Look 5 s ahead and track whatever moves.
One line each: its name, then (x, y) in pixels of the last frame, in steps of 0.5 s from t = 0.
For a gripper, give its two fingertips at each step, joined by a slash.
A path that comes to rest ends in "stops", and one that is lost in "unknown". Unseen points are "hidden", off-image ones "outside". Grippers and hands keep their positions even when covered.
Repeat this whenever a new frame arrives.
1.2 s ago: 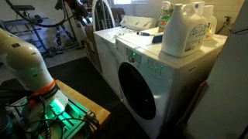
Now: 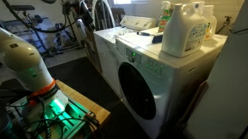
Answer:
gripper: (95, 29)/(91, 31) (102, 43)/(99, 43) (111, 52)/(107, 50) (112, 53)/(108, 51) (116, 58)/(113, 56) (119, 59)/(119, 59) (122, 59)/(122, 59) (124, 59)/(124, 59) (126, 59)/(126, 58) (125, 59)/(125, 59) (116, 55)/(114, 54)

